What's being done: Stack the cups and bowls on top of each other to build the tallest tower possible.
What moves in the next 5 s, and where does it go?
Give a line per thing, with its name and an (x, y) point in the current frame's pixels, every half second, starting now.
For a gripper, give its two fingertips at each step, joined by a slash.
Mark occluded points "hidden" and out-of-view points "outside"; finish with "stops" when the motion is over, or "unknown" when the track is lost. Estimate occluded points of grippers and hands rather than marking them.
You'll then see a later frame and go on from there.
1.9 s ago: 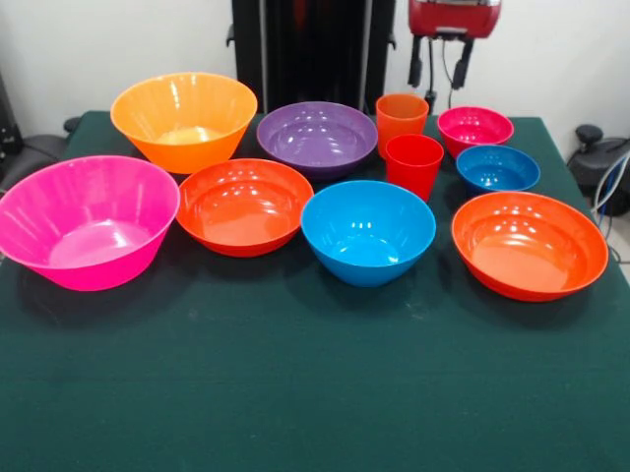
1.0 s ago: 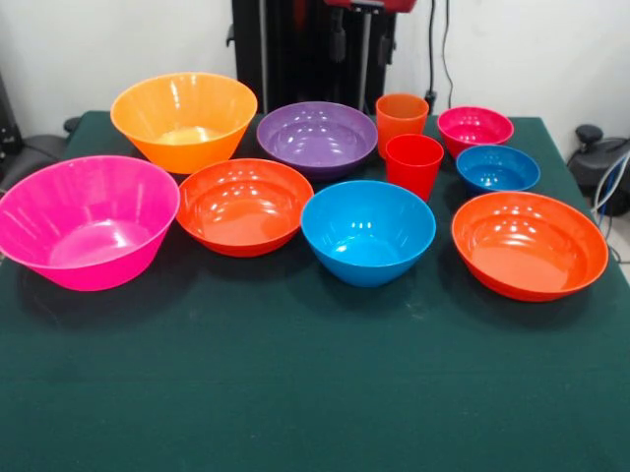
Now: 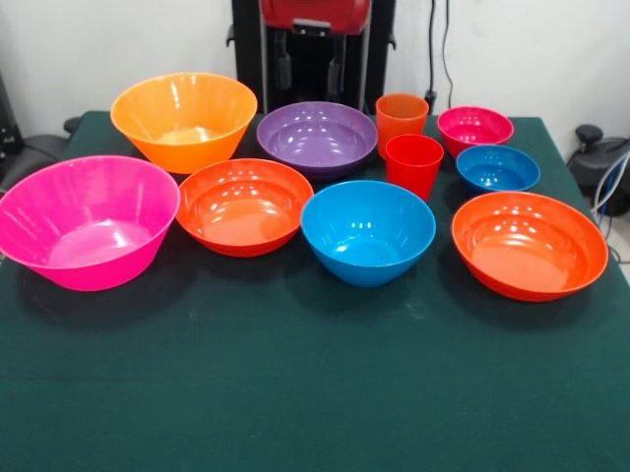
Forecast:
gripper: (333, 92)/(295, 88) (325, 107)/(288, 103) (340, 118)/(306, 115) (354, 117)/(321, 112) (380, 113)/(349, 105) (382, 113)/(354, 102) (378, 114)/(351, 103) (378, 111)/(352, 99) (398, 107)/(373, 93) (389, 108)/(365, 93) (379, 117)/(356, 102)

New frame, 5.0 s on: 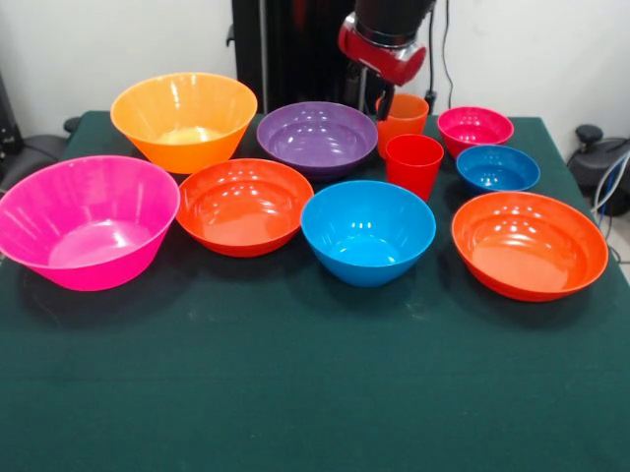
purple shallow bowl: (317, 140) (317, 140) (314, 126) (311, 122) (311, 130) (306, 135) stops
orange cup: (402, 126) (402, 126) (402, 126) (402, 126) (402, 126) (401, 126) (401, 126) (409, 123) (417, 113) (415, 107) (401, 109)
gripper: (379, 117)/(356, 102) (375, 139)/(352, 125) (365, 160)/(343, 146) (356, 161)/(335, 148) (357, 145)/(337, 132) (360, 127)/(339, 113) (365, 122)/(344, 109) (378, 126)/(356, 113) (387, 134)/(365, 122) (378, 141)/(357, 130) (371, 147)/(348, 136)

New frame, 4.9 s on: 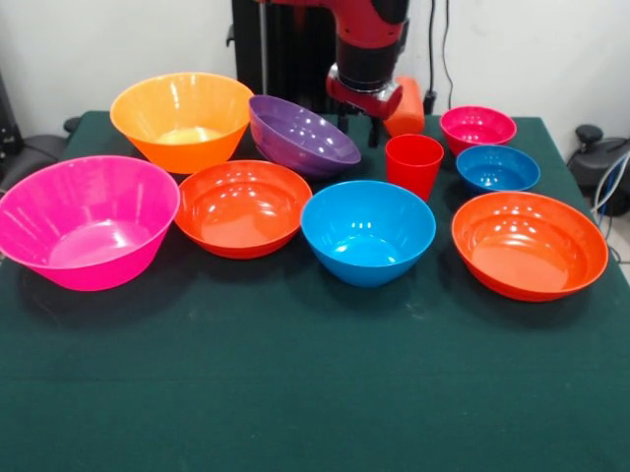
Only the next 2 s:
orange cup: (404, 108) (376, 113) (365, 115) (373, 115) (377, 114)
gripper: (371, 147)/(348, 137) (369, 153)/(347, 143) (369, 155)/(346, 146) (360, 154)/(360, 154) (361, 154)/(361, 154)

